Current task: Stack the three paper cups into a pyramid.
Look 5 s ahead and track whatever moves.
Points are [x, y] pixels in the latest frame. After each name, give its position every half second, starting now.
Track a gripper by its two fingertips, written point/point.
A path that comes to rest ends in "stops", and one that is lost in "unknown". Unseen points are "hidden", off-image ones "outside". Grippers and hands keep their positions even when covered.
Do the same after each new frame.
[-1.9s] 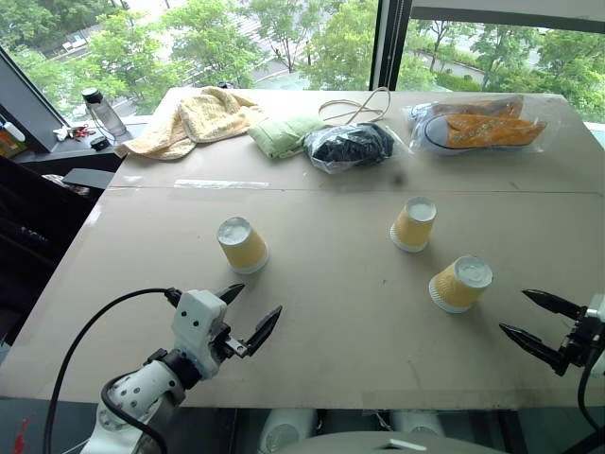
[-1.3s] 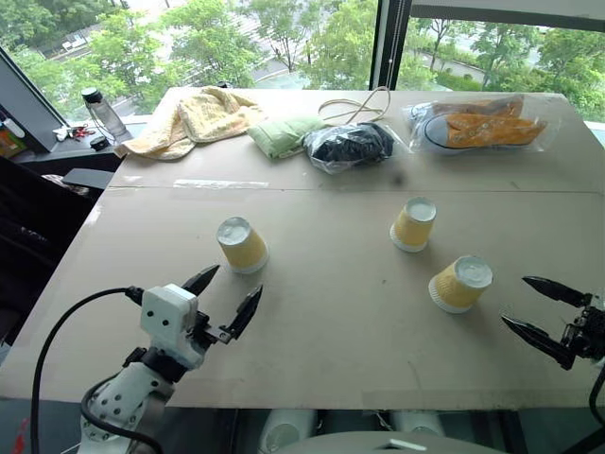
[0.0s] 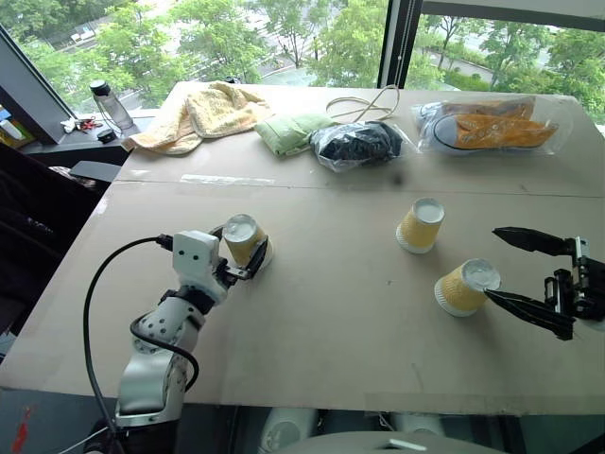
yellow paper cup: [248, 243] [278, 239] [329, 231] [349, 232] [347, 236] [345, 236] [342, 236] [341, 236] [339, 236] [339, 236] [332, 234]
yellow paper cup: [466, 288] [466, 288] [466, 288] [466, 288] [466, 287] [464, 285] [462, 284] [460, 281] [427, 263] [385, 241] [373, 242]
left gripper: [230, 223]/[268, 236] [264, 209]/[298, 222] [323, 201]/[351, 219] [346, 200]/[371, 222] [344, 194]/[371, 224] [340, 186]/[361, 233] [327, 234]/[325, 299] [324, 242]/[319, 311] [296, 244]/[303, 301] [271, 237]/[291, 287] [268, 234]/[290, 282]
right gripper: [492, 231]/[483, 290] [494, 228]/[481, 285] [496, 227]/[480, 283] [500, 233]/[481, 284] [505, 237]/[484, 285] [506, 251]/[479, 290] [488, 251]/[460, 283] [479, 256]/[453, 278] [443, 239]/[419, 260] [396, 218]/[373, 237] [382, 217]/[361, 239]

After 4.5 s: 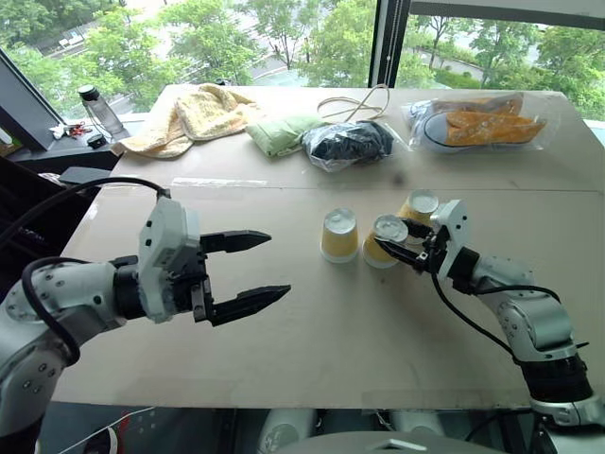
yellow paper cup: [339, 236] [332, 234] stops
yellow paper cup: [385, 241] [373, 242] [375, 235] [374, 235] stops
yellow paper cup: [416, 217] [416, 217] [416, 217] [415, 216] [415, 216] [415, 216] [415, 215] [410, 195] [388, 183] [362, 203] [359, 203]
left gripper: [271, 237]/[291, 287] [268, 234]/[290, 282] [267, 231]/[288, 280] [264, 222]/[287, 272] [262, 214]/[285, 264] [275, 197]/[299, 247] [286, 187]/[309, 238] [280, 195]/[303, 245] [267, 208]/[290, 255] [263, 206]/[288, 254] [264, 201]/[290, 249]
right gripper: [396, 218]/[373, 237] [382, 217]/[361, 239] [385, 209]/[363, 231] [397, 202]/[373, 231] [409, 196]/[384, 231] [424, 193]/[395, 218] [432, 192]/[403, 210] [428, 172]/[401, 187] [406, 154]/[378, 176] [372, 169]/[348, 199] [362, 167]/[340, 201]

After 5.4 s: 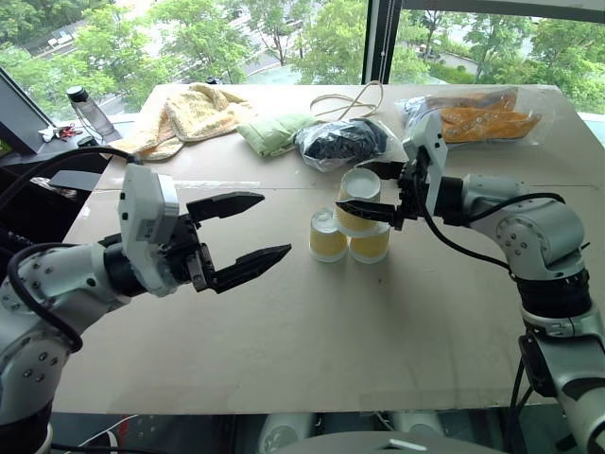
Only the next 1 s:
left gripper: [265, 197]/[292, 246] [247, 234]/[279, 271] [236, 270]/[270, 297]
right gripper: [354, 166]/[335, 202] [413, 210]/[394, 243] [463, 255]/[442, 288]

